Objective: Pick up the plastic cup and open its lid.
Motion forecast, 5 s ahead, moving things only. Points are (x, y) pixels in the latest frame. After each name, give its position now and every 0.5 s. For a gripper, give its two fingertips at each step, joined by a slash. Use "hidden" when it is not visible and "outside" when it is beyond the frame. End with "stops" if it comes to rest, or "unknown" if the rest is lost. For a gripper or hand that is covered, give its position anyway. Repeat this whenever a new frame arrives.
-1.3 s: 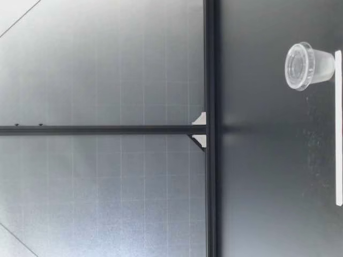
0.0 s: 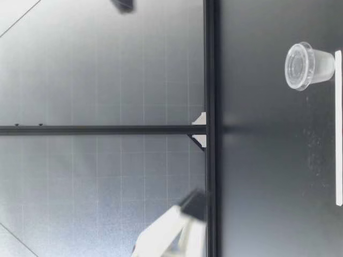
clear plastic cup with lid: (309, 66) (309, 66) (309, 66) (309, 64) (308, 63) (309, 68) (310, 74) (240, 95) (171, 115) (114, 131) (108, 130)
left gripper: (130, 11)/(123, 12) (212, 44)/(204, 50) (253, 52)/(245, 57) (277, 52)/(270, 57) (299, 51)/(291, 55) (311, 51)/(302, 53) (310, 57)/(301, 60) (235, 66)/(218, 69) (161, 74)/(135, 78) (104, 85)/(71, 89) (120, 105)/(83, 108)
right gripper: (204, 194)/(197, 190) (281, 131)/(260, 132) (315, 96)/(289, 102) (323, 82)/(296, 90) (325, 73)/(299, 82) (323, 68)/(299, 76) (331, 69)/(305, 79) (255, 89)/(244, 99) (180, 110)/(183, 120) (118, 126)/(133, 136) (111, 124)/(128, 134)

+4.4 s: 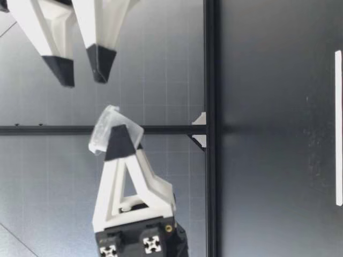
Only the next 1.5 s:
clear plastic cup with lid: (115, 132) (109, 130) (106, 134) (108, 137)
left gripper: (101, 81)/(69, 86) (117, 101)/(81, 104) (47, 96)/(17, 93) (52, 81)/(24, 77)
right gripper: (120, 126)/(134, 137) (112, 125)/(129, 134) (111, 125)/(128, 134) (114, 128)/(129, 138)

